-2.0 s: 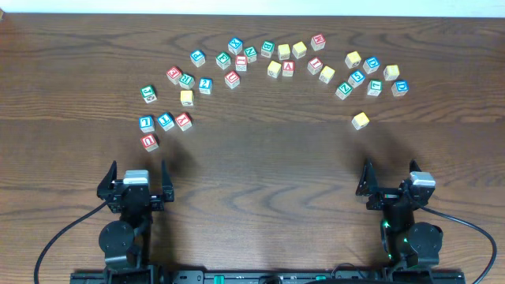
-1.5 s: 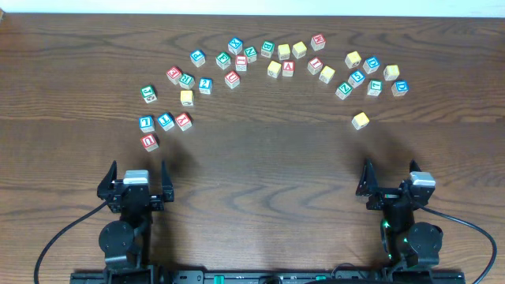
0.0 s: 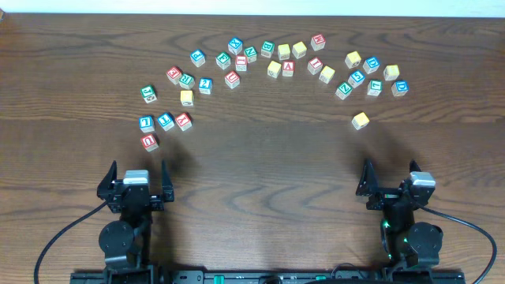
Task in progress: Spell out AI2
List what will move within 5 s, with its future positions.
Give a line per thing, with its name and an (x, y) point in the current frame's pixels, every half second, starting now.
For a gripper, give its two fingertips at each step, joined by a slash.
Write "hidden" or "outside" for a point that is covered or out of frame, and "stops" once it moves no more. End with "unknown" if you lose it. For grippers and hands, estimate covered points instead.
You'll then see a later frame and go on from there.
robot's left gripper: (119, 163)/(163, 162) (119, 163)/(163, 162) (121, 162)/(164, 162) (129, 148)/(172, 153) (141, 115)/(181, 123) (144, 117)/(183, 124) (142, 110)/(182, 117) (155, 99)/(193, 108) (193, 92)/(227, 107) (201, 95)/(235, 110) (197, 82)/(232, 97)

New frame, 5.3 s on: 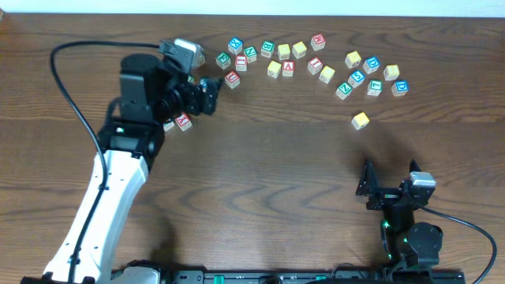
robot's left gripper: (182, 64)/(220, 78) (152, 58)/(193, 67) (143, 60)/(185, 68) (144, 63)/(185, 70) stops
robot's right gripper: (367, 159)/(409, 161) (368, 159)/(409, 161) (371, 157)/(412, 160) (370, 140)/(416, 137) (365, 87)/(412, 78) (329, 45)/(369, 34) (286, 47)/(319, 38) (273, 60)/(302, 53) (282, 66)/(302, 67) (286, 54)/(301, 55) (285, 53)/(300, 54)

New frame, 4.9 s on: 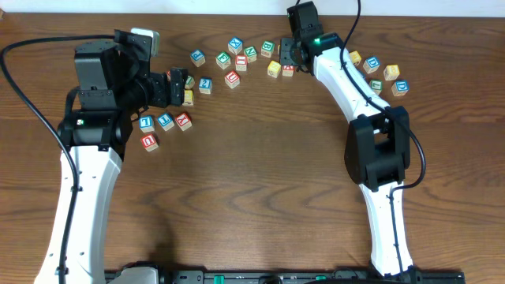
robot's right gripper: (285, 52)/(300, 53) (284, 58)/(299, 59) (285, 61)/(299, 62) (287, 68)/(299, 69) (289, 68)/(298, 69) (288, 68)/(297, 68) (282, 61)/(298, 60) (285, 66)/(300, 67) (287, 70)/(302, 71) (291, 70)/(299, 71) (290, 71)/(297, 72)

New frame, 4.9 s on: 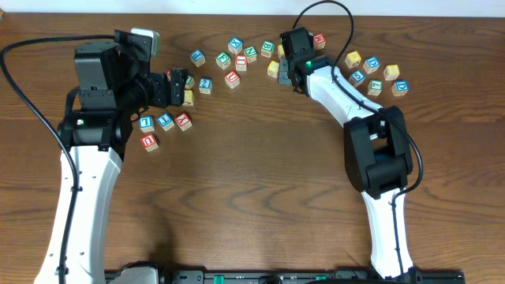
robot's right gripper: (291, 71)/(298, 71) (281, 76)/(288, 76) (256, 110)/(262, 109) (255, 122)/(261, 121) (253, 118)/(260, 118) (251, 119)/(257, 119) (249, 120)/(260, 121) (248, 118)/(264, 119) (265, 73)/(291, 77) (305, 33)/(324, 39) (299, 54)/(314, 60)

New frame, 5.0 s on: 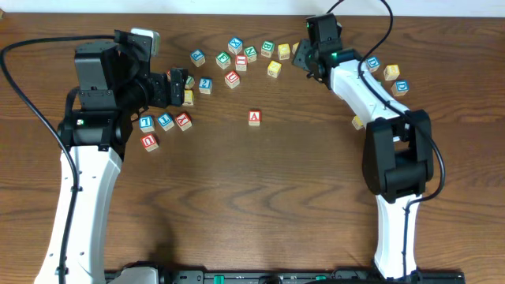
robot's right gripper: (299, 53)/(314, 59) (301, 60)/(316, 67) (302, 62)/(317, 69) (309, 62)/(324, 70) (311, 56)/(324, 63) (311, 58)/(321, 63) (306, 60)/(315, 63) (299, 76)/(312, 76) (299, 78)/(312, 76) (302, 81)/(314, 77) (302, 83)/(314, 78)

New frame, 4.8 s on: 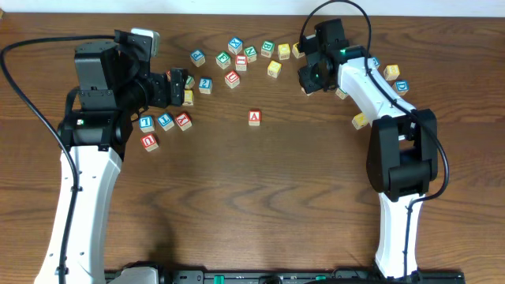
red letter I block: (309, 88) hidden hidden hidden (282, 120) (272, 126) hidden hidden hidden hidden hidden
robot's right gripper: (302, 82)/(314, 77) (303, 88)/(313, 84) (304, 86)/(311, 83) (300, 93)/(305, 91) (278, 119)/(284, 118) (270, 123)/(276, 122) (266, 121)/(272, 121) (266, 120)/(272, 120) (263, 119)/(276, 120) (266, 107)/(280, 108) (331, 63)/(351, 63)

